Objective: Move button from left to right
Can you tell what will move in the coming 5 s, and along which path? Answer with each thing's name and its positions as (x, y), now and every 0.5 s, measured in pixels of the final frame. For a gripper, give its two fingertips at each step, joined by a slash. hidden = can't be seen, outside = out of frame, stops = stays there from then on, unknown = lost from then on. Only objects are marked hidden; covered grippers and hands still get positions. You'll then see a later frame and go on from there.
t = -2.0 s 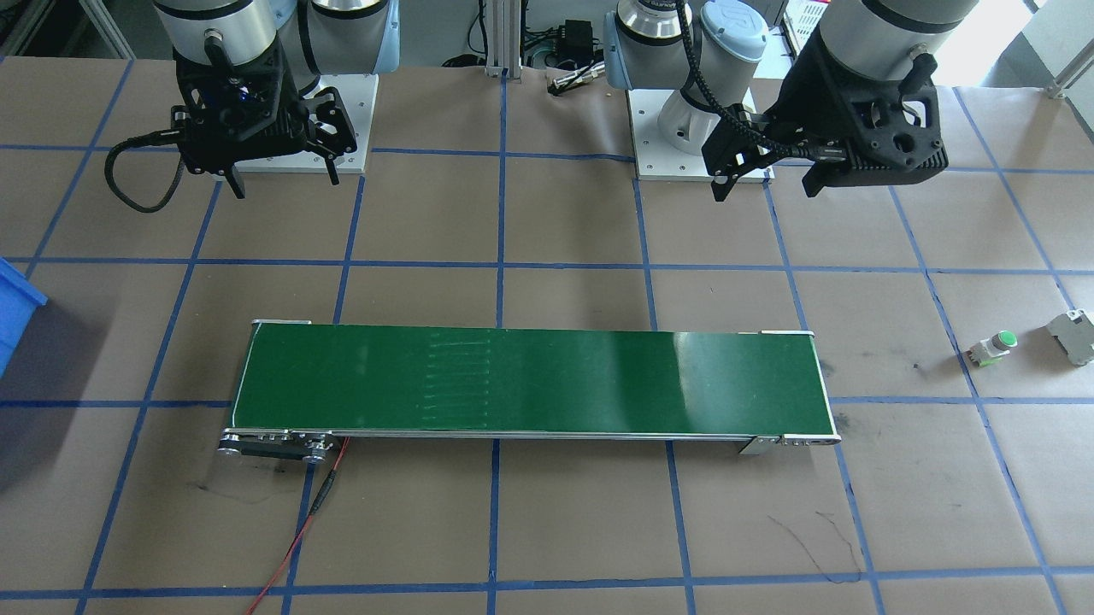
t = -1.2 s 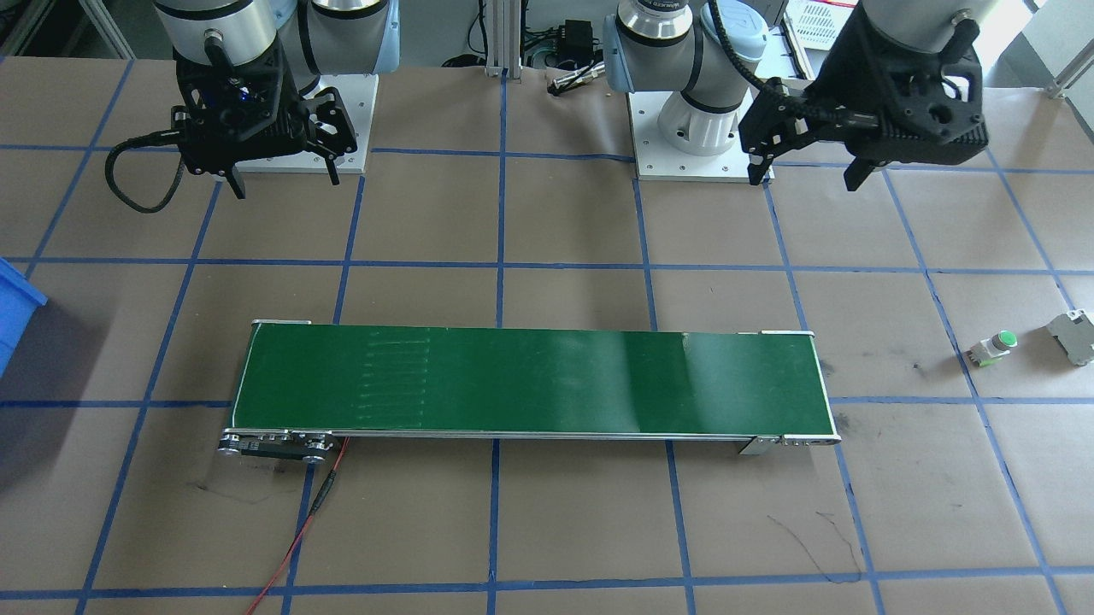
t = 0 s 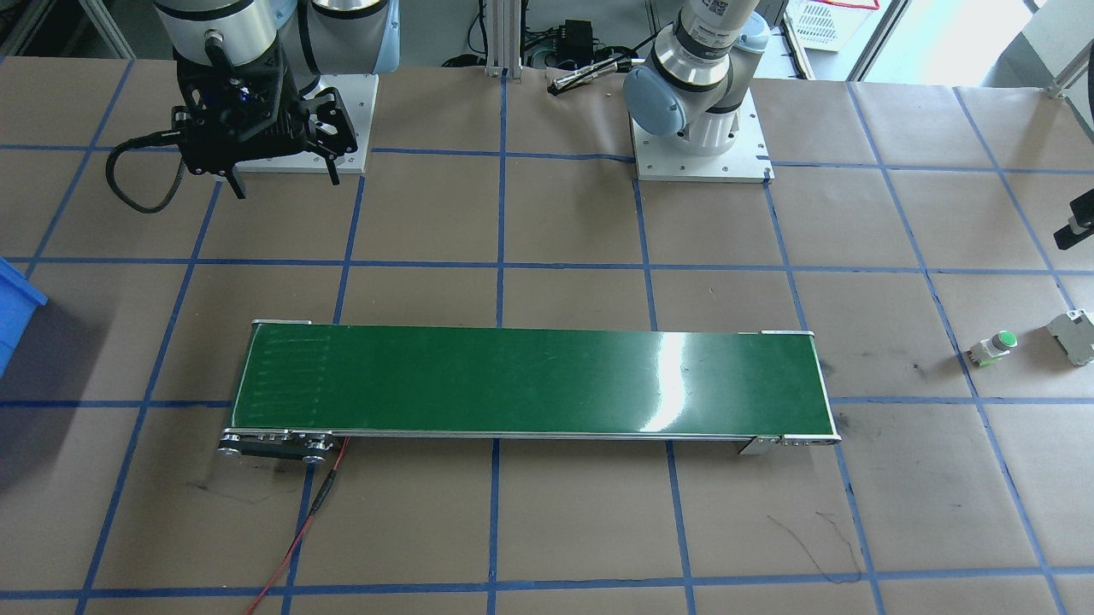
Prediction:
green-capped push button: (991, 349) (991, 349) (991, 349) (991, 349) (991, 349) (991, 349) (991, 349) (993, 344) (999, 332) (995, 323) (921, 336)
robot's left gripper: outside/(1062, 244) outside/(1044, 286) (1073, 305)/(1021, 309) (1059, 325)/(1010, 330) (1042, 335)/(993, 337) (1025, 341)/(978, 343) (1001, 346)/(976, 347) (988, 347)/(987, 347) (998, 335)/(998, 335) (991, 320)/(991, 320) (915, 340)/(915, 340)

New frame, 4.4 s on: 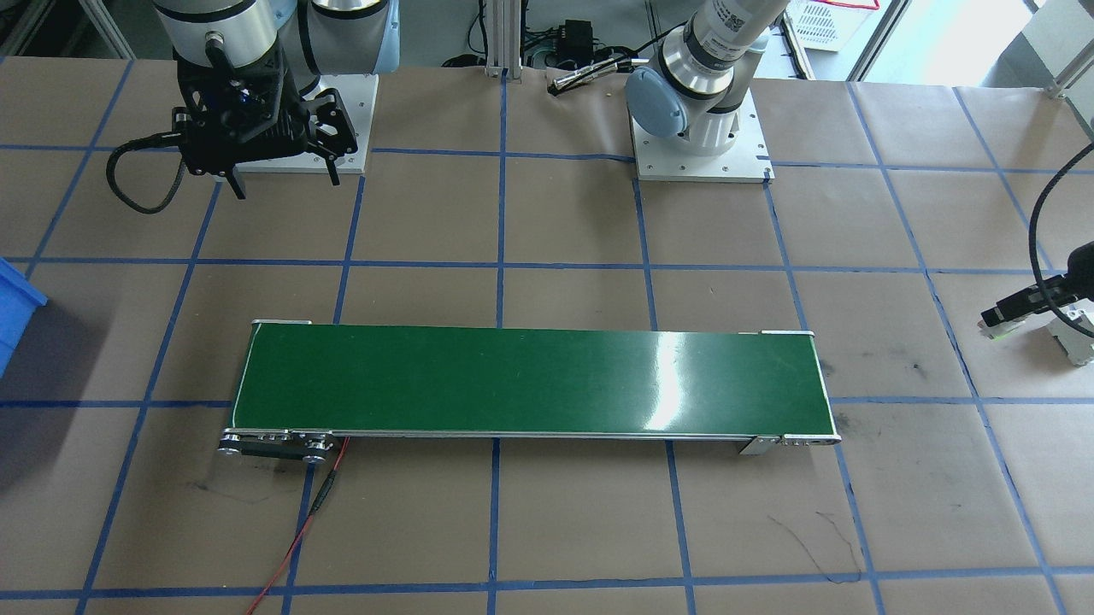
green-capped push button: (1003, 321) (930, 334) (856, 348) (801, 360) (793, 370) (788, 378) (787, 377) (783, 376) (744, 376) (701, 375) (666, 374)
robot's left gripper: (997, 319)/(997, 319) (926, 336)/(926, 336) (832, 355)/(832, 355) (793, 363)/(793, 363) (784, 379)/(784, 379) (784, 379)/(784, 384) (787, 371)/(786, 388) (792, 350)/(787, 406) (811, 355)/(805, 411) (832, 352)/(818, 406) (889, 331)/(851, 379)
robot's right gripper: (334, 181)/(247, 194) (332, 182)/(244, 194) (329, 182)/(242, 195) (329, 182)/(242, 195) (330, 182)/(243, 195) (330, 182)/(243, 195) (330, 182)/(243, 195) (330, 182)/(243, 195) (330, 183)/(243, 195) (330, 185)/(242, 198) (332, 213)/(243, 226)

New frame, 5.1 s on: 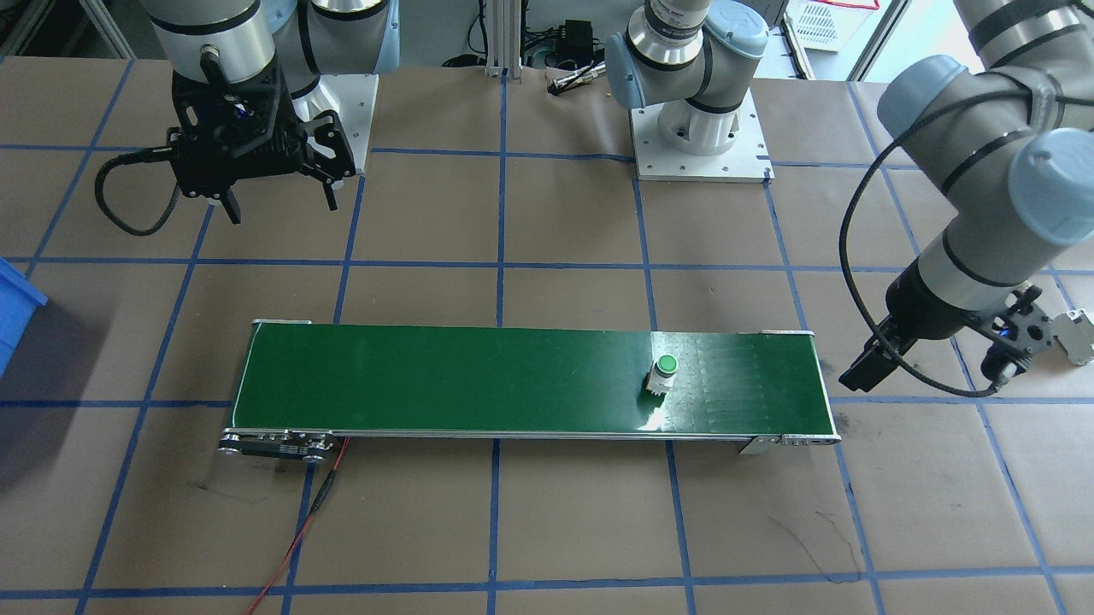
green-capped push button: (662, 374) (618, 373) (575, 373) (538, 372) (507, 372) (454, 371) (414, 371) (377, 372) (308, 376) (234, 380) (188, 383)
robot's left gripper: (896, 325)/(853, 372) (853, 231)/(782, 260) (817, 231)/(734, 248) (794, 240)/(711, 255) (802, 233)/(717, 247) stops
robot's right gripper: (333, 219)/(244, 232) (352, 299)/(272, 313) (363, 353)/(287, 368) (371, 363)/(294, 372) (412, 361)/(341, 362) (428, 363)/(359, 360) (433, 378)/(371, 374) (394, 384)/(394, 384) (360, 379)/(360, 379) (231, 393)/(231, 393) (19, 367)/(19, 367)

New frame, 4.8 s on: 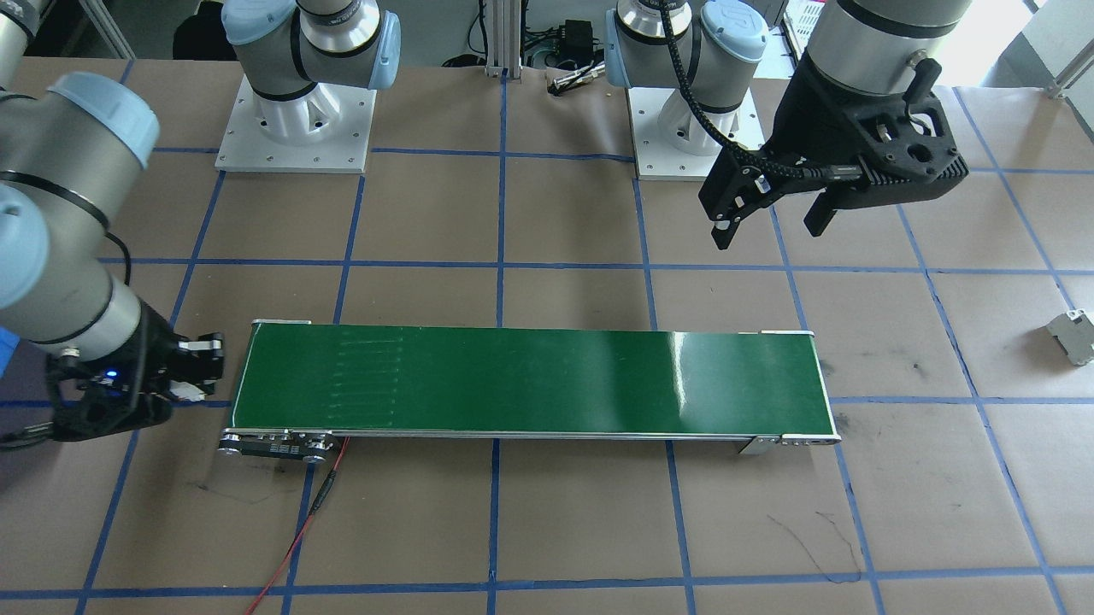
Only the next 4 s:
robot's right gripper: (100, 381)/(100, 381) outside outside outside outside outside (99, 192)/outside (286, 190)/(192, 199) (318, 213)/(224, 222)

